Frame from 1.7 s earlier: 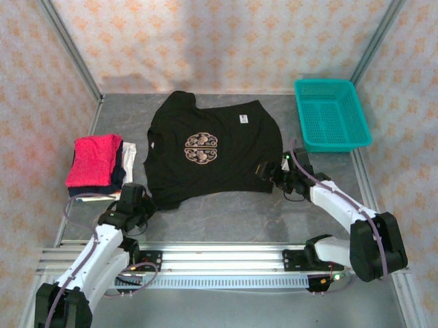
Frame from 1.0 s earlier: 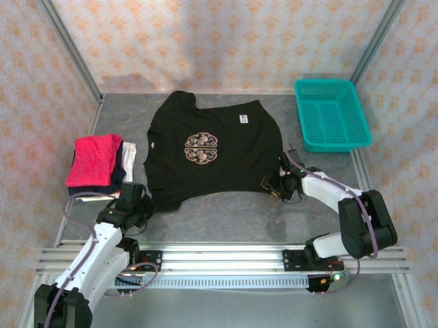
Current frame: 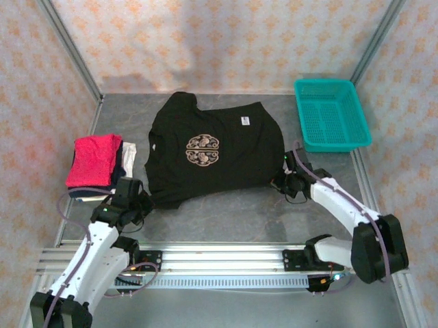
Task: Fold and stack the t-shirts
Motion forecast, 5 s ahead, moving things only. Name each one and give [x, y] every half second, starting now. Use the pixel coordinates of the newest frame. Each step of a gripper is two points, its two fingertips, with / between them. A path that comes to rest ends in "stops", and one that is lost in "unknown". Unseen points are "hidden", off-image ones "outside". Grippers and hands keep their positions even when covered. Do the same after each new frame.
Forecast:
black printed t-shirt: [211, 150] [214, 149] [215, 148] [215, 146] [215, 145] [215, 143] stops
robot's left gripper: [150, 205]/[150, 205] [151, 199]/[152, 199] [154, 173]/[154, 172] [158, 157]/[158, 157] [160, 148]/[161, 148] [163, 137]/[163, 137] [164, 133]/[164, 133] [166, 134]/[166, 134] [165, 136]/[166, 136] [149, 144]/[171, 135] [144, 172]/[154, 164]
robot's right gripper: [273, 184]/[273, 184] [275, 178]/[275, 179] [278, 169]/[278, 169] [275, 159]/[275, 159] [273, 156]/[273, 156] [272, 150]/[272, 150] [271, 147]/[271, 147] [270, 143]/[270, 143] [270, 140]/[270, 140] [269, 139]/[283, 146] [270, 156]/[282, 162]

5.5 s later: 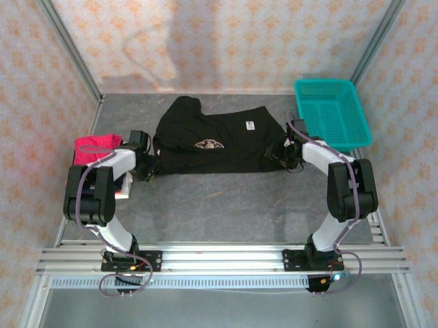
black printed t-shirt: [216, 140] [215, 141] [213, 142] [210, 144] [207, 146] [206, 150] [210, 163] stops
robot's left gripper: [151, 175]/[155, 169] [154, 173]/[154, 173] [152, 183]/[152, 183] [145, 177]/[145, 177] [140, 178]/[140, 178] [140, 191]/[140, 191] [127, 198]/[137, 187] [149, 202]/[159, 189] [151, 196]/[153, 194] [146, 190]/[146, 190] [136, 189]/[153, 172]
robot's right gripper: [270, 156]/[281, 162] [278, 155]/[288, 160] [277, 155]/[287, 160] [277, 156]/[290, 161] [269, 163]/[281, 165] [275, 172]/[277, 173] [275, 177]/[287, 181] [260, 165]/[273, 168] [259, 164]/[272, 168] [259, 164]/[272, 167] [256, 163]/[268, 166]

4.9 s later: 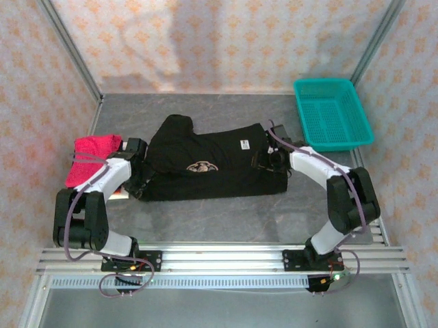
black printed t-shirt: [210, 163] [210, 163] [211, 170] stops
robot's left gripper: [139, 191]/[150, 179] [155, 177]/[164, 170] [154, 196]/[161, 189] [148, 147]/[166, 134] [156, 128]/[170, 121] [166, 127]/[173, 124] [170, 126]/[171, 126] [171, 127]/[171, 126] [172, 127]/[172, 127] [168, 120]/[168, 119] [161, 122]/[162, 122]
robot's right gripper: [257, 164]/[270, 167] [255, 162]/[264, 165] [261, 177]/[269, 180] [252, 150]/[266, 154] [252, 144]/[265, 148] [252, 146]/[266, 149] [257, 145]/[270, 150] [258, 130]/[266, 132] [260, 131]/[261, 131] [261, 130]/[261, 130] [268, 135]/[268, 135]

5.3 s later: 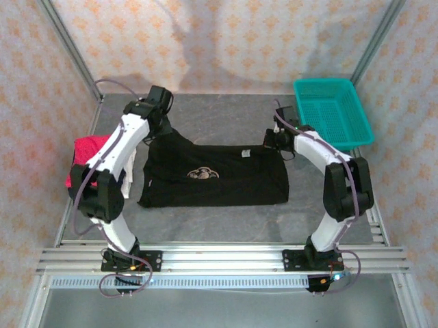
black printed t-shirt: [212, 174] [214, 180] [215, 184] stops
robot's left gripper: [156, 133]/[157, 133] [149, 158]/[149, 158] [145, 179]/[145, 179] [146, 193]/[146, 193] [145, 196]/[149, 194] [135, 193]/[155, 183] [146, 191]/[163, 181] [149, 191]/[164, 181] [149, 190]/[165, 181] [145, 189]/[164, 178] [157, 190]/[164, 187]
robot's right gripper: [270, 142]/[270, 142] [271, 154]/[271, 154] [273, 163]/[273, 163] [272, 168]/[272, 168] [271, 174]/[272, 174] [258, 166]/[269, 168] [263, 176]/[273, 178] [268, 178]/[268, 178] [272, 192]/[272, 192] [263, 184]/[277, 188] [252, 170]/[267, 174]

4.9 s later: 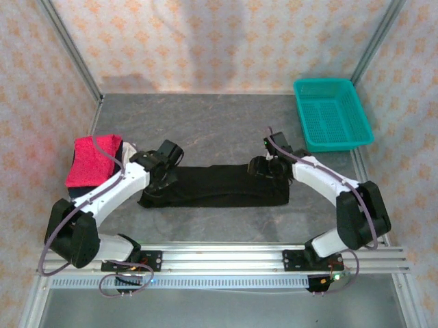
black printed t-shirt: [214, 186] [214, 184] [217, 178] [220, 170] [214, 166] [214, 166] [214, 166] [217, 165] [220, 163] stops
robot's left gripper: [154, 185]/[167, 178] [160, 193]/[165, 191] [164, 174]/[170, 172] [179, 136]/[185, 134] [189, 126]/[202, 122] [174, 103]/[197, 94] [167, 167]/[191, 159] [159, 187]/[181, 177] [167, 194]/[188, 184] [181, 204]/[200, 198] [184, 211]/[200, 205]
robot's right gripper: [253, 169]/[267, 173] [255, 169]/[267, 171] [258, 177]/[268, 179] [244, 194]/[254, 195] [220, 199]/[231, 199] [226, 147]/[238, 149] [207, 122]/[215, 124] [207, 117]/[214, 120] [216, 115]/[227, 120] [240, 139]/[255, 144] [243, 199]/[255, 204]

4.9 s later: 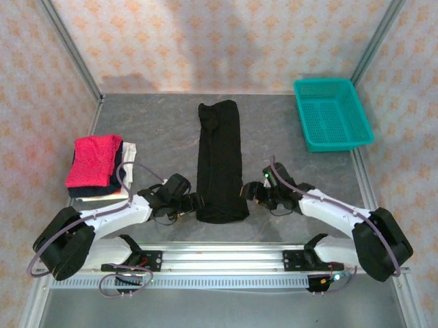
black printed t-shirt: [220, 163] [220, 163] [220, 163] [220, 163] [220, 163] [220, 163] [219, 161] [218, 158] [217, 155] [216, 150] [217, 146]
robot's left gripper: [184, 211]/[201, 205] [185, 211]/[201, 206] [198, 217]/[212, 213] [196, 217]/[210, 212] [194, 215]/[204, 211] [201, 211]/[202, 211] [197, 216]/[197, 216] [195, 210]/[196, 210] [194, 182]/[194, 182] [194, 163]/[194, 163] [197, 155]/[197, 155]
robot's right gripper: [244, 194]/[256, 199] [243, 209]/[250, 213] [243, 212]/[243, 212] [242, 212]/[242, 212] [242, 212]/[242, 212] [242, 212]/[242, 212] [240, 213]/[240, 213] [236, 208]/[236, 208] [236, 176]/[236, 176] [232, 159]/[232, 159] [232, 151]/[232, 151]

